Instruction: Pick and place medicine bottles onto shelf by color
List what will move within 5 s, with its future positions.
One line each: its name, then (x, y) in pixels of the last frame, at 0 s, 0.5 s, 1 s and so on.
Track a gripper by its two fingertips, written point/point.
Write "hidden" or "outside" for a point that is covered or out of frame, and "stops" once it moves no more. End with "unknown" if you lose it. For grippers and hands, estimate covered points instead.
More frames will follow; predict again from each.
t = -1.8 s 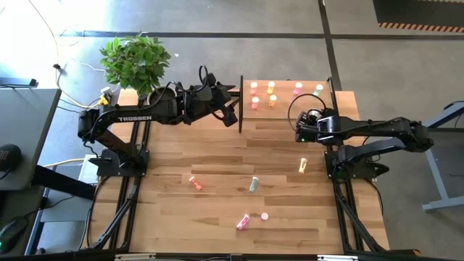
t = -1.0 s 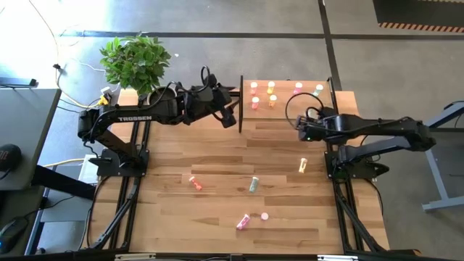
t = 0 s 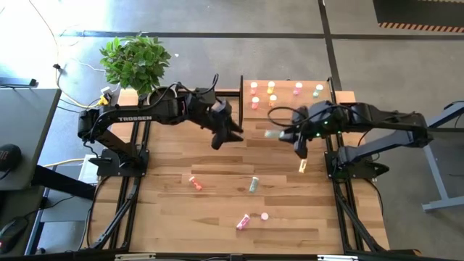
green medicine bottle: (273, 134) (262, 163) (251, 191) (252, 190) (254, 184) (254, 179) (255, 174) (259, 158) (264, 128) (264, 114) (264, 120)
robot's left gripper: (243, 133)/(243, 140) (236, 169)/(234, 174) (241, 186)/(241, 189) (246, 190)/(246, 192) (246, 190)/(246, 191) (246, 190)/(246, 191) (247, 188)/(247, 190) (255, 168)/(254, 170) (267, 131)/(267, 135) (267, 115)/(268, 120) (267, 119)/(268, 125)
robot's right gripper: (280, 138)/(281, 133) (264, 177)/(264, 172) (258, 193)/(257, 187) (257, 191)/(256, 186) (255, 186)/(254, 180) (255, 186)/(254, 180) (254, 184)/(254, 175) (261, 157)/(262, 146) (274, 113)/(279, 108) (270, 107)/(276, 102) (268, 115)/(274, 110)

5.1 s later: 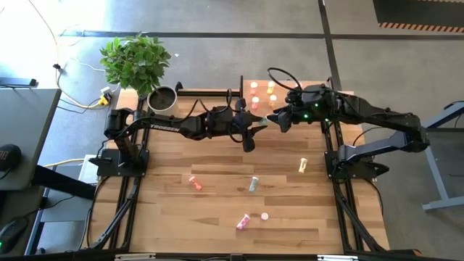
green medicine bottle: (265, 121) (263, 123) (263, 123) (263, 123) (263, 123) (263, 123) (264, 122) (265, 119) (271, 113) (278, 107) hidden
robot's left gripper: (266, 120)/(267, 126) (264, 122)/(265, 127) (264, 122)/(265, 127) (264, 121)/(265, 127) (264, 121)/(265, 126) (264, 121)/(265, 126) (263, 118)/(264, 125) (261, 117)/(263, 125) (261, 117)/(262, 124) (258, 116)/(260, 122) (255, 106)/(257, 112)
robot's right gripper: (268, 117)/(274, 112) (266, 123)/(272, 118) (265, 121)/(271, 118) (266, 122)/(269, 120) (266, 122)/(269, 120) (266, 123)/(269, 121) (267, 122)/(270, 121) (267, 117)/(270, 116) (267, 118)/(270, 116) (277, 110)/(280, 109) (296, 97)/(300, 96)

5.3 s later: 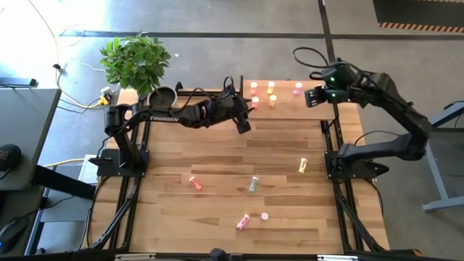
robot's right gripper: (313, 94)/(317, 92) (317, 97)/(322, 97) (321, 104)/(326, 104) (322, 101)/(327, 100) (318, 101)/(323, 101) (318, 101)/(323, 101) (318, 100)/(323, 100) (317, 101)/(324, 100) (318, 99)/(326, 99) (317, 97)/(325, 97) (315, 91)/(323, 90)

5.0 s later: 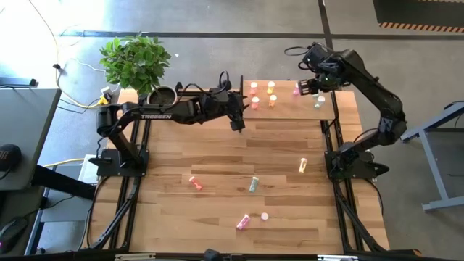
robot's left gripper: (247, 98)/(249, 105) (235, 103)/(237, 109) (222, 122)/(224, 129) (215, 149)/(215, 156) (212, 163)/(212, 169) (211, 171)/(212, 177) (211, 179)/(213, 185) (211, 181)/(212, 187) (211, 179)/(213, 185) stops
robot's right gripper: (315, 91)/(323, 90) (304, 104)/(311, 102) (297, 127)/(304, 124) (288, 160)/(295, 156) (278, 189)/(281, 183) (275, 207)/(273, 195) (268, 217)/(264, 205) (268, 221)/(263, 210) (266, 221)/(263, 212) stops

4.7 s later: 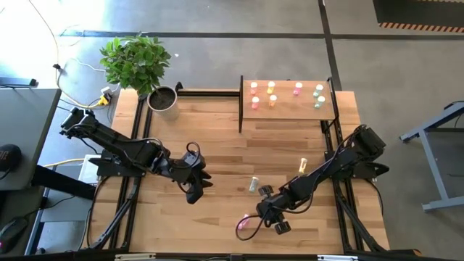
pink medicine bottle: hidden hidden (256, 186) (270, 146) (294, 107) (300, 92) hidden hidden hidden hidden hidden
robot's left gripper: (211, 179)/(213, 185) (213, 171)/(214, 178) (215, 158)/(217, 165) (217, 148)/(218, 154) (216, 132)/(218, 138) (212, 116)/(215, 122) (210, 111)/(214, 117) stops
robot's right gripper: (266, 219)/(264, 214) (264, 216)/(263, 211) (255, 191)/(257, 187) (269, 149)/(272, 146) (292, 109)/(296, 107) (306, 96)/(310, 94) (295, 102)/(300, 100) stops

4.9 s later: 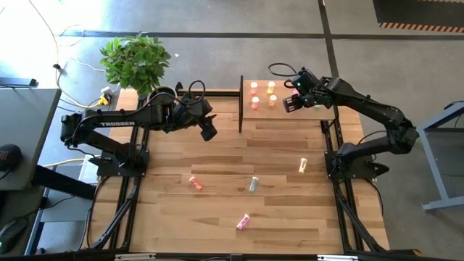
robot's left gripper: (212, 109)/(216, 115) (213, 109)/(216, 115) (213, 109)/(216, 115) (216, 122)/(219, 127) (202, 136)/(207, 141) (196, 156)/(202, 160) (192, 175)/(200, 176) (191, 181)/(199, 180) (191, 185)/(199, 183) stops
robot's right gripper: (295, 102)/(301, 100) (295, 101)/(302, 99) (298, 96)/(304, 94) (290, 101)/(297, 99) (279, 115)/(285, 113) (275, 117)/(280, 113) stops

